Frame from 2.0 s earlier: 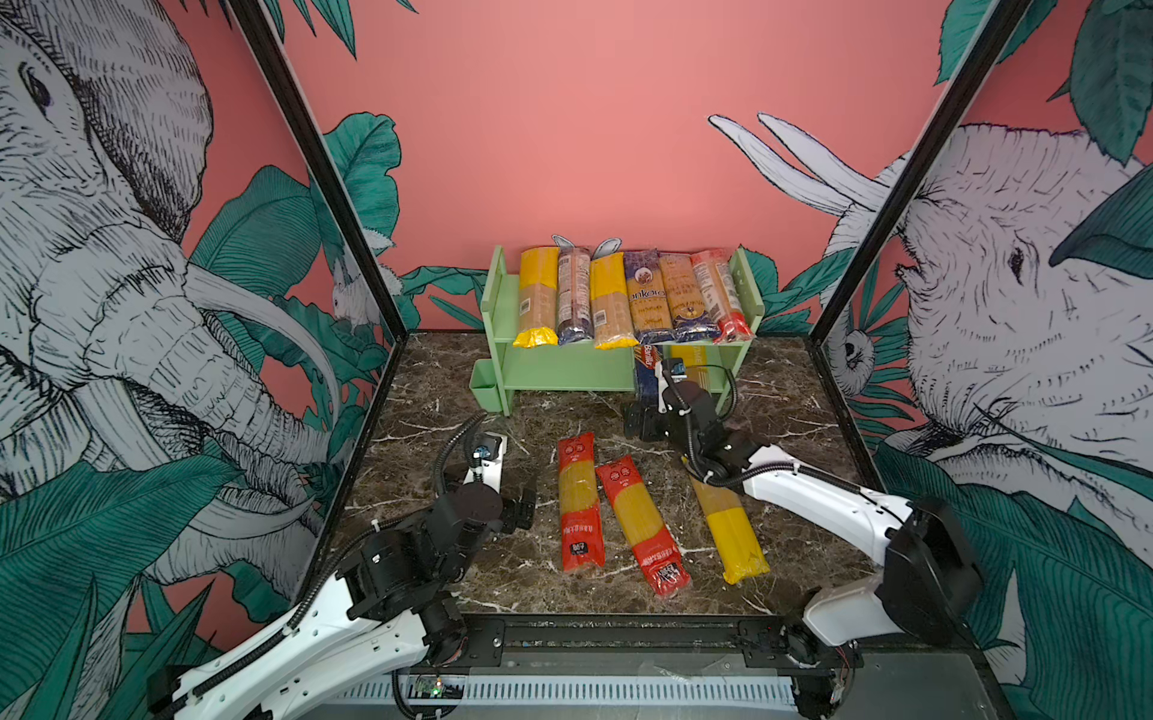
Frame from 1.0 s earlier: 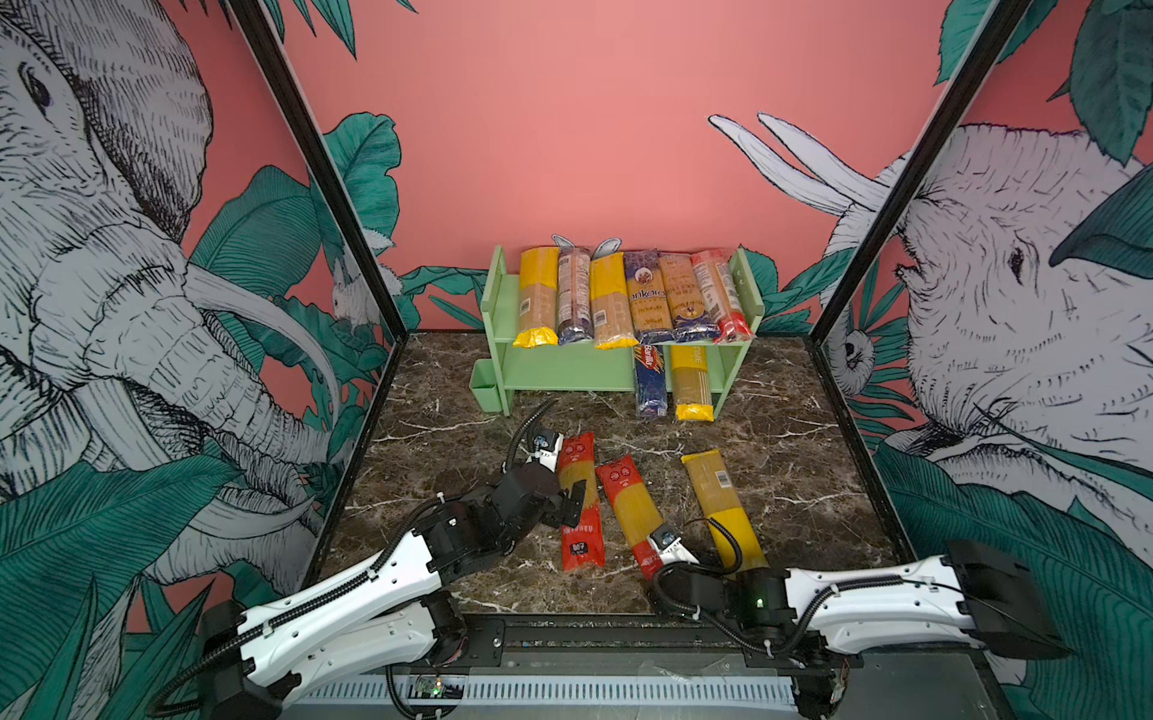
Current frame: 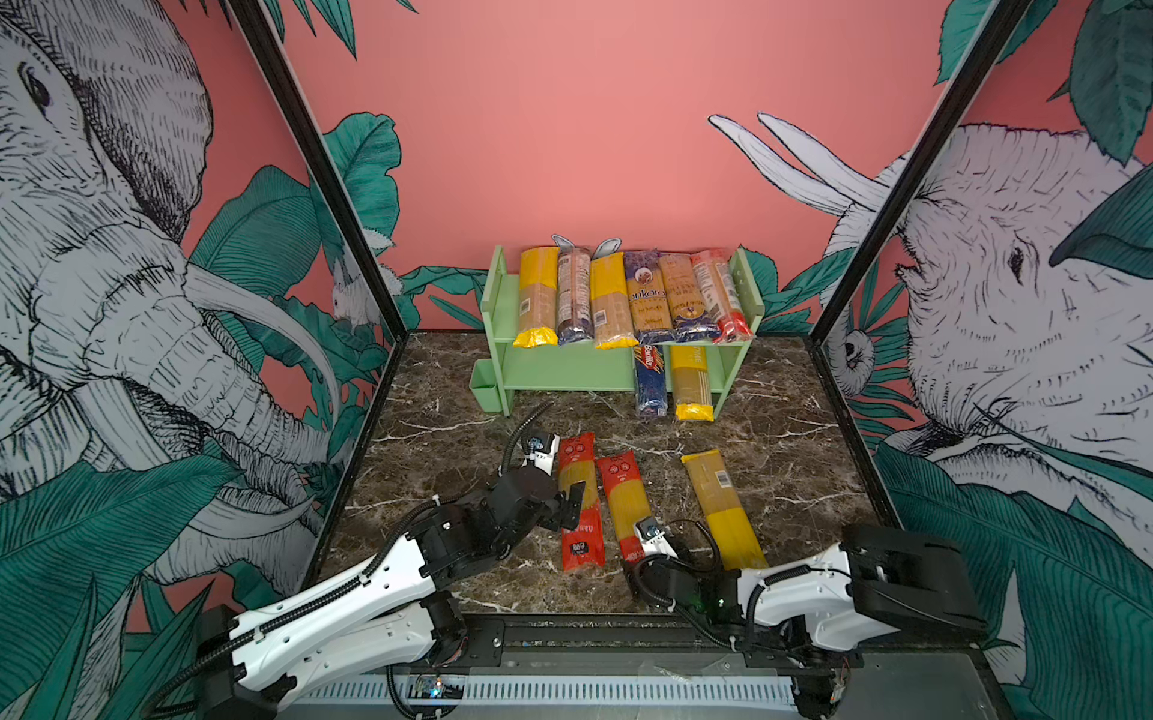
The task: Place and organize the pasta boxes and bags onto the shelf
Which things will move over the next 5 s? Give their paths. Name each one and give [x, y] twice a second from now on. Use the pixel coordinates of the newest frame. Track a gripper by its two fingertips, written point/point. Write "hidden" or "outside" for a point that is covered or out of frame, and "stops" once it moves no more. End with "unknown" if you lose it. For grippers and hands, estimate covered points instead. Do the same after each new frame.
red spaghetti bag: [632, 520] [626, 509] [619, 496] [608, 461] [595, 410] [588, 379] [608, 368] stops
left gripper: [519, 468]/[582, 484] [503, 473]/[567, 486] [486, 478]/[551, 489] [477, 482]/[542, 491] [473, 485]/[539, 494] [469, 486]/[536, 495] stops
right gripper: [627, 563]/[661, 554] [630, 550]/[657, 541] [632, 538]/[655, 528] [619, 499]/[641, 489] [597, 442]/[619, 434] [585, 411]/[607, 404] [599, 390]/[620, 384] [602, 385]/[624, 381] [600, 384]/[627, 379] [584, 385]/[636, 376] [618, 436]/[677, 426]

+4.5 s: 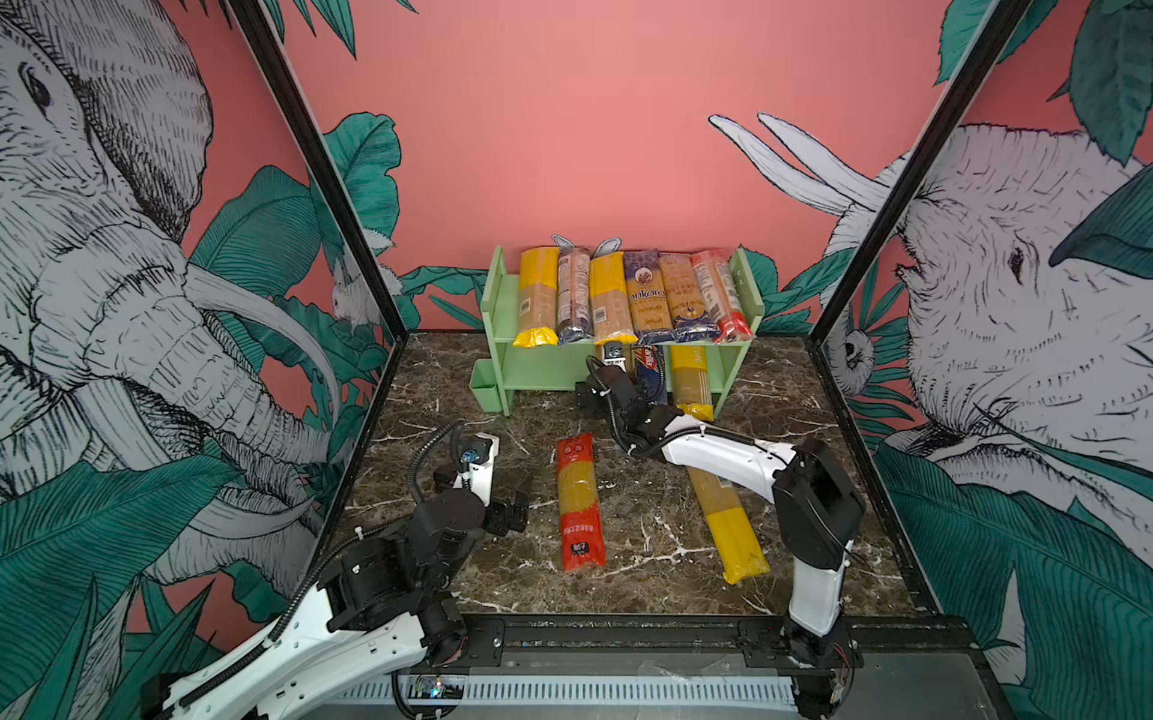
left gripper: [456, 486]/[524, 495] [462, 487]/[532, 494] [468, 488]/[541, 493] [519, 506]/[585, 523] [539, 542]/[603, 561] [551, 583]/[614, 601] [497, 559]/[567, 571] [490, 545]/[559, 555] [499, 542]/[565, 553] [507, 537]/[570, 551] [511, 536]/[574, 550]
right gripper: [584, 385]/[636, 376] [618, 436]/[677, 426] [652, 486]/[717, 475] [700, 504]/[767, 492] [712, 500]/[781, 490] [715, 491]/[787, 484] [699, 495]/[768, 483] [683, 492]/[750, 478] stops

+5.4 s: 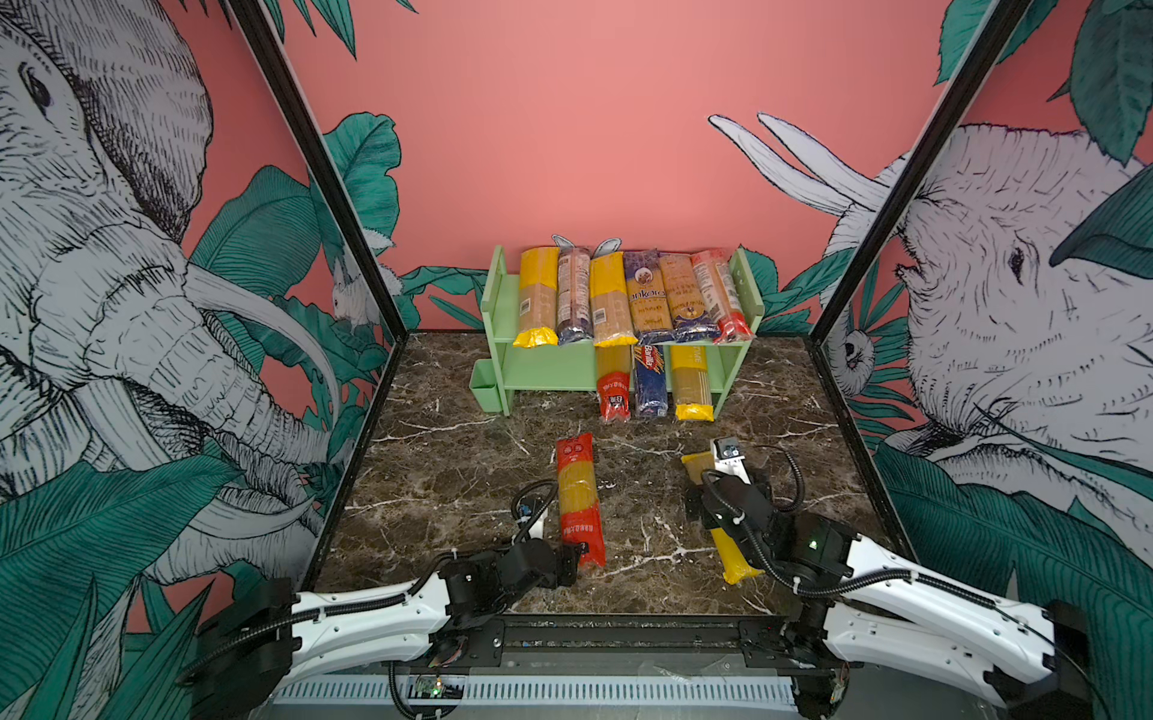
red spaghetti bag: [578, 502] [578, 502] [580, 501] [584, 499] [588, 494] [562, 501] [541, 484] [538, 448] [551, 412] [568, 378] [575, 367]
left gripper: [517, 535]/[578, 549] [537, 529]/[593, 541] [556, 525]/[603, 534] [571, 524]/[606, 529] [578, 520]/[604, 523] [549, 523]/[573, 527] [526, 509]/[549, 513] [522, 476]/[545, 480] [535, 436]/[557, 439] [553, 394]/[575, 398] [564, 383]/[585, 387]
right gripper: [690, 488]/[757, 475] [700, 489]/[768, 479] [709, 490]/[778, 481] [716, 491]/[785, 484] [723, 490]/[793, 484] [713, 487]/[782, 479] [702, 476]/[770, 468] [699, 465]/[766, 457] [704, 459]/[771, 452] [712, 457]/[778, 450] [717, 455]/[784, 448]

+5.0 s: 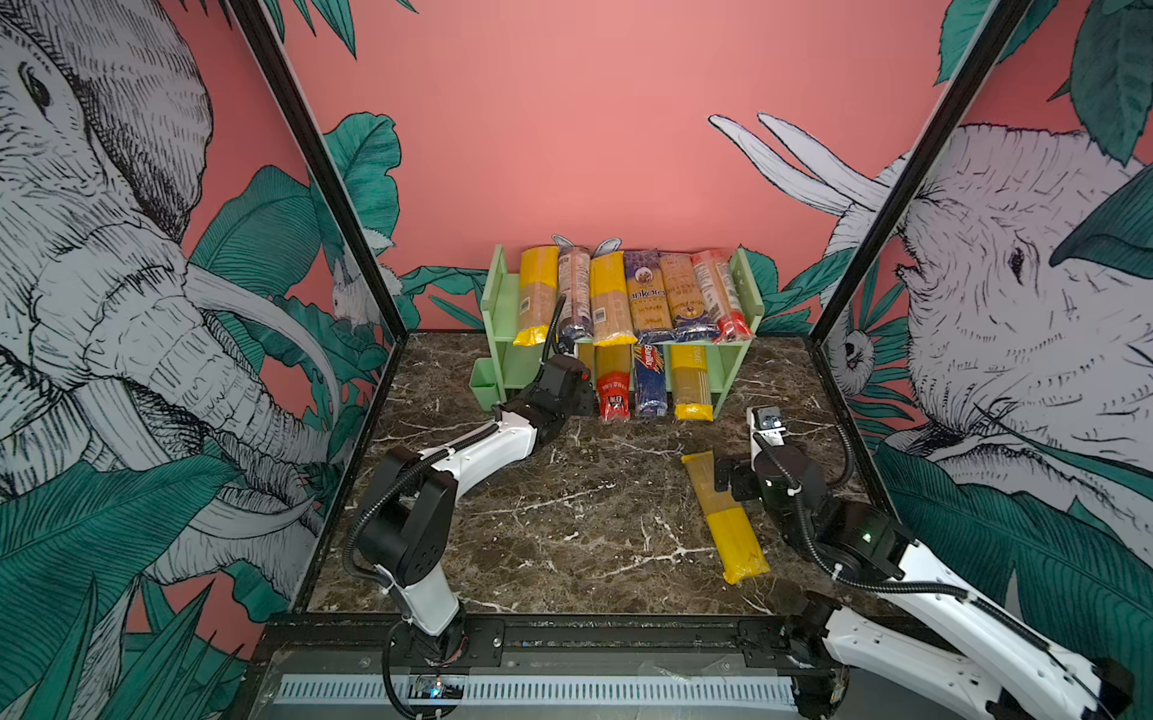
yellow spaghetti bag: [724, 515] [724, 515] [724, 515] [724, 515] [724, 515] [718, 513] [694, 500] [675, 491] [671, 488] [661, 487] [642, 486]
left gripper: [564, 383]/[585, 387] [556, 376]/[588, 380] [548, 368]/[591, 373] [537, 369]/[591, 374] [518, 421]/[576, 426] [496, 463]/[558, 468] [474, 481]/[538, 487] [469, 484]/[534, 489] [480, 483]/[543, 490] [485, 485]/[547, 493] [489, 492]/[551, 501]
right gripper: [717, 455]/[784, 448] [716, 460]/[782, 452] [714, 465]/[781, 456] [710, 475]/[775, 466] [704, 497]/[760, 483] [695, 508]/[743, 494] [670, 499]/[715, 488] [654, 504]/[699, 493] [655, 522]/[700, 508] stops

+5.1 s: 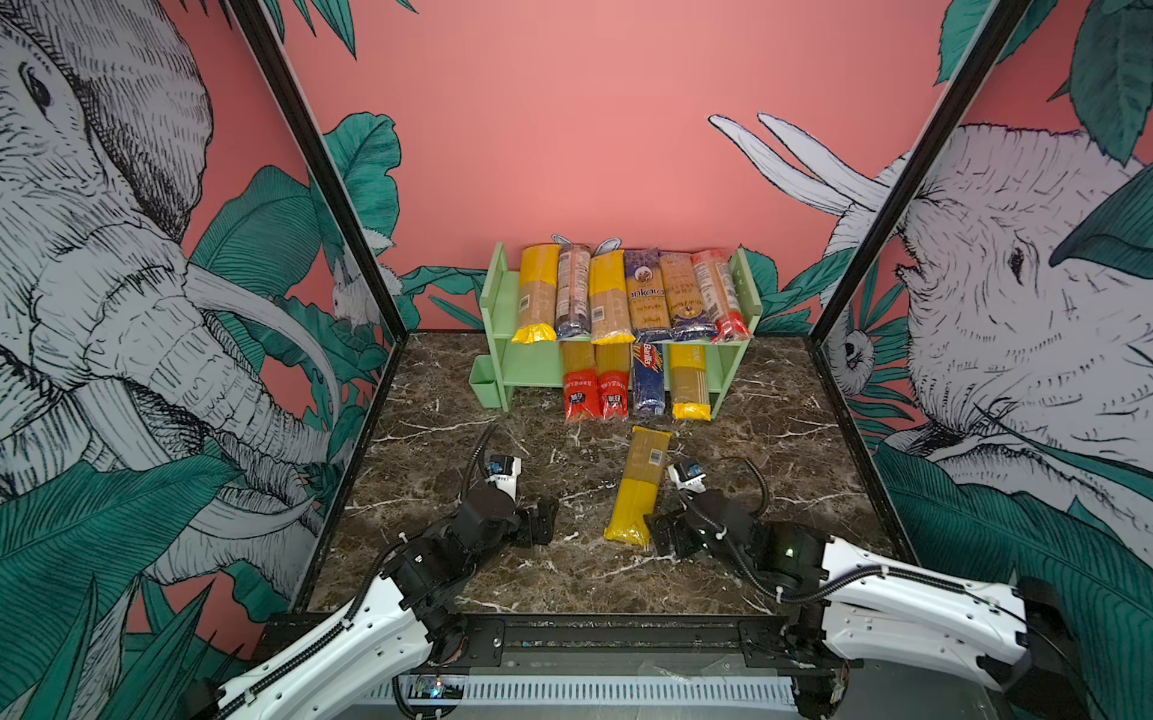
yellow spaghetti bag: [638, 486] [638, 486] [638, 486] [639, 486] [640, 486] [637, 485] [619, 497] [587, 495] [560, 489] [530, 472] [520, 433]
left gripper: [490, 493]/[551, 502] [544, 508]/[598, 527] [591, 511]/[641, 527] [609, 513]/[655, 527] [620, 517]/[650, 525] [620, 517]/[644, 523] [599, 528]/[623, 533] [563, 532]/[587, 537] [533, 531]/[555, 537] [499, 519]/[521, 526] [493, 482]/[515, 488]
right gripper: [650, 520]/[706, 504] [695, 515]/[755, 502] [708, 518]/[769, 506] [709, 520]/[772, 507] [711, 520]/[774, 508] [713, 520]/[776, 508] [713, 519]/[776, 507] [705, 508]/[768, 494] [692, 490]/[756, 477] [682, 476]/[746, 463] [678, 465]/[741, 452]

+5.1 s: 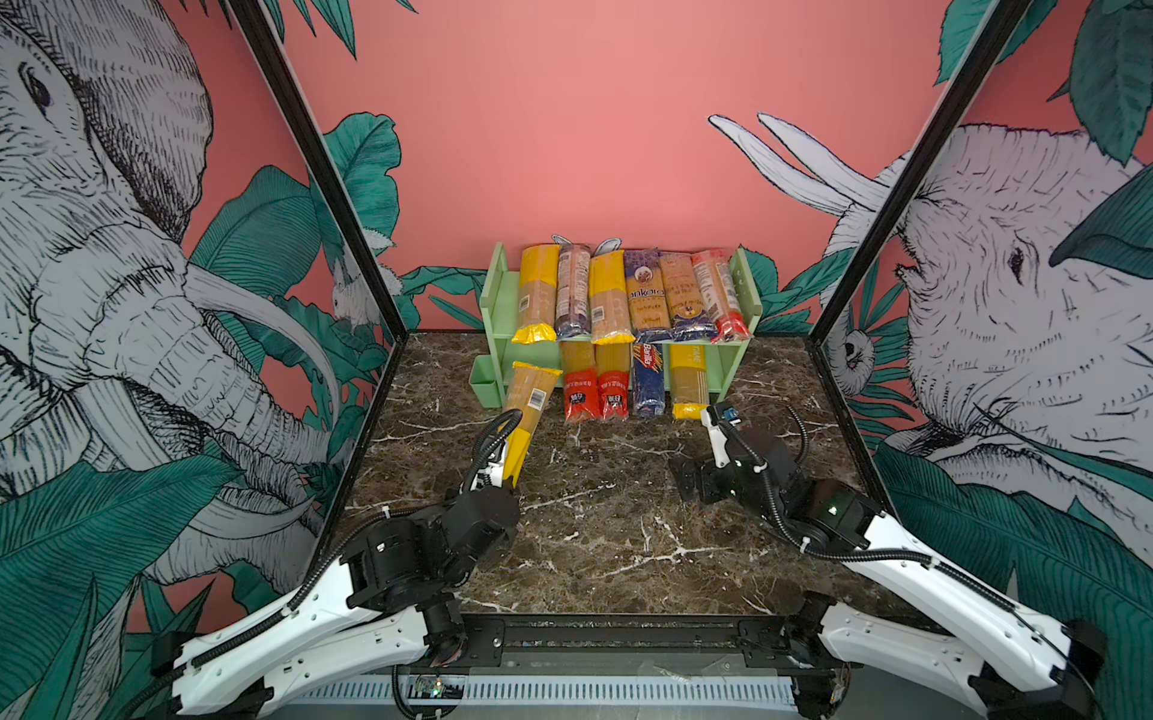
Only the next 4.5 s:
yellow spaghetti bag: [519, 425] [533, 407] [537, 378] [542, 365] stops
left gripper: [494, 473]/[515, 479] [512, 437]/[533, 443] [522, 403]/[544, 407] [531, 387]/[553, 391] [533, 382]/[555, 385] [512, 365]/[566, 367] [477, 398]/[536, 399] [443, 431]/[506, 432] [422, 452]/[492, 450] [426, 449]/[490, 447]
right gripper: [677, 463]/[740, 450] [685, 455]/[746, 443] [694, 437]/[753, 428] [699, 428]/[758, 419] [703, 427]/[762, 418] [706, 427]/[764, 418] [710, 437]/[768, 429] [714, 448]/[773, 440] [724, 452]/[784, 446] [739, 453]/[802, 450]

